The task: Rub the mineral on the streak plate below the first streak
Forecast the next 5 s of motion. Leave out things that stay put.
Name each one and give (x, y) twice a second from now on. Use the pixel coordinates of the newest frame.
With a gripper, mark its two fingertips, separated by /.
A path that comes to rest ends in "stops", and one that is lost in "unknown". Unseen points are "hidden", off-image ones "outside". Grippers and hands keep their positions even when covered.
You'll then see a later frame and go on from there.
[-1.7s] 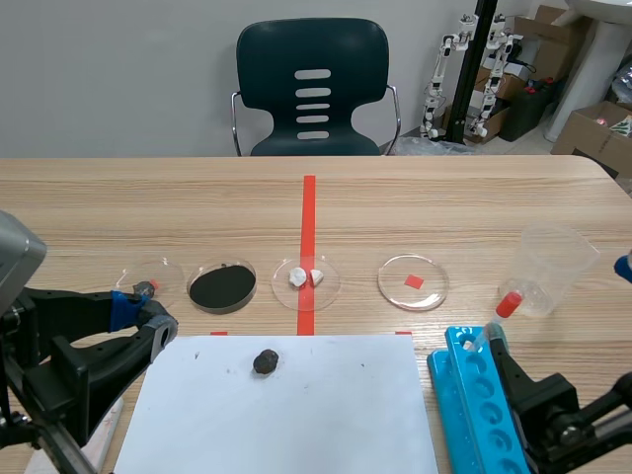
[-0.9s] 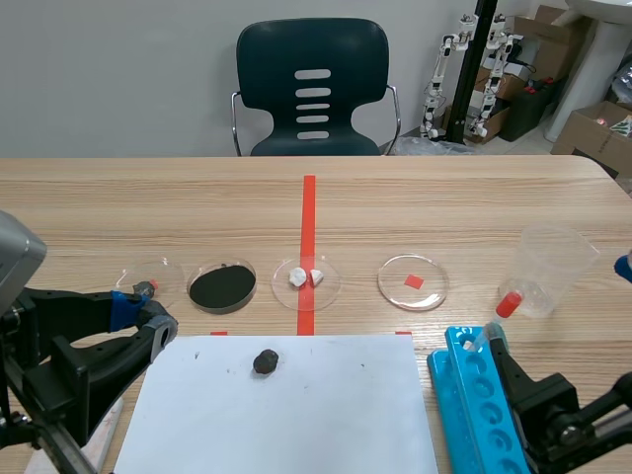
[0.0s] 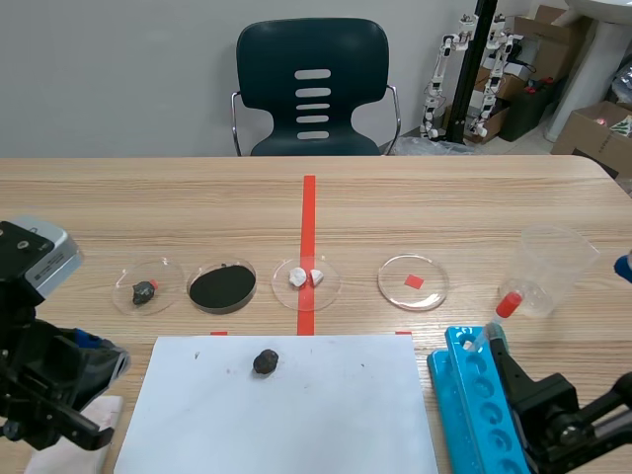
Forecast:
robot's left gripper: (109, 353)/(122, 359) (43, 435)/(58, 438) outside outside/(40, 472) outside outside outside outside outside outside outside

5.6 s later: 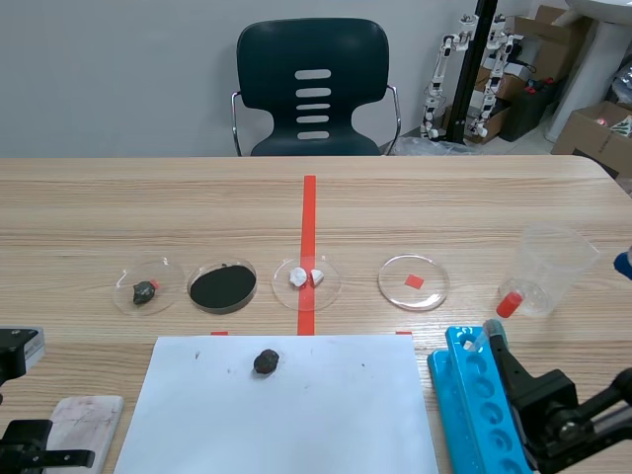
dark gray mineral: hidden hidden hidden hidden (165, 228) (159, 250) (151, 282) (148, 295) stops
robot's left gripper: outside outside (93, 464)/(107, 463) (109, 333)/(123, 336) (138, 204)/(153, 211) (164, 258)/(176, 269) (144, 284)/(156, 295) (145, 294)/(157, 306) stops

